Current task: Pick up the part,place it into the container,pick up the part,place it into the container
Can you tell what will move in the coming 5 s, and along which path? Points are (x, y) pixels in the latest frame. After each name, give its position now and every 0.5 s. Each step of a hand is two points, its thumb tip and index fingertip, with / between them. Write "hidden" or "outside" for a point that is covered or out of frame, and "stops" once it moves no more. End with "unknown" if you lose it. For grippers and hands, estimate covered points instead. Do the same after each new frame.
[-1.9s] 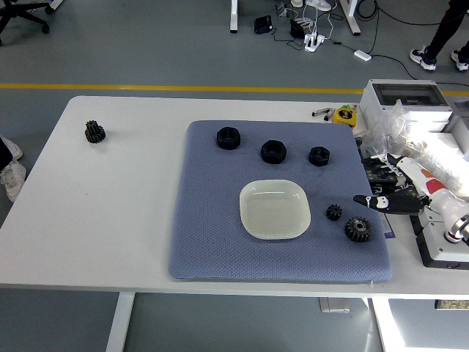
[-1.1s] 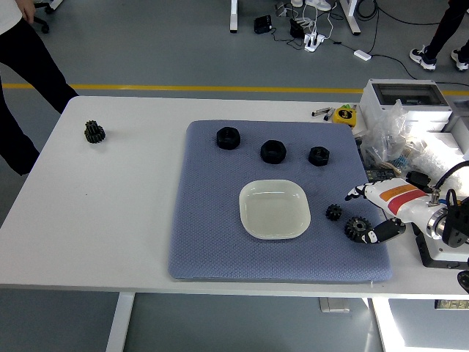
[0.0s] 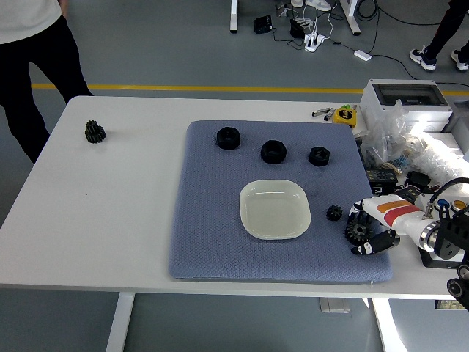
large black gear: (358, 232) (359, 228) (353, 217) (318, 201) (281, 199) (268, 199) (267, 214) stops
white and black robot hand: (352, 251)/(350, 220) (351, 243)/(351, 218) (343, 232)/(344, 207) (310, 218)/(308, 192) (275, 217)/(271, 191) (264, 216)/(259, 191) (264, 228)/(254, 188) (283, 192)/(276, 150) (321, 210)/(315, 174) (330, 221)/(330, 194) (330, 222)/(332, 202)

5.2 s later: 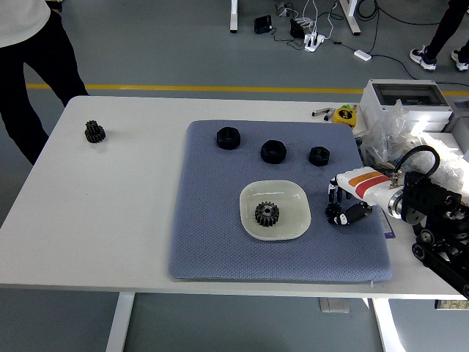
small black gear: (334, 212) (334, 212) (334, 210) (331, 199) (307, 191) (275, 196) (265, 204) (268, 208) stops
white and black robot hand: (329, 221)/(331, 202) (328, 221)/(330, 205) (329, 220)/(328, 203) (326, 210)/(324, 194) (304, 203)/(299, 187) (276, 208)/(266, 193) (270, 216)/(256, 201) (273, 220)/(259, 204) (273, 219)/(257, 198) (276, 195)/(262, 168) (305, 147)/(312, 107)

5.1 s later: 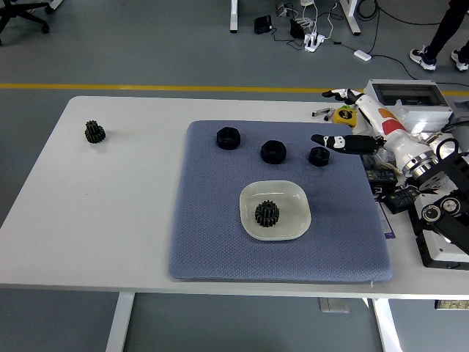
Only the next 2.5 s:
white and black robot hand: (311, 138)/(322, 95) (412, 116)/(390, 102) (442, 128)/(417, 130) (426, 145)/(404, 143) (421, 148)/(399, 147) (421, 149)/(399, 150)

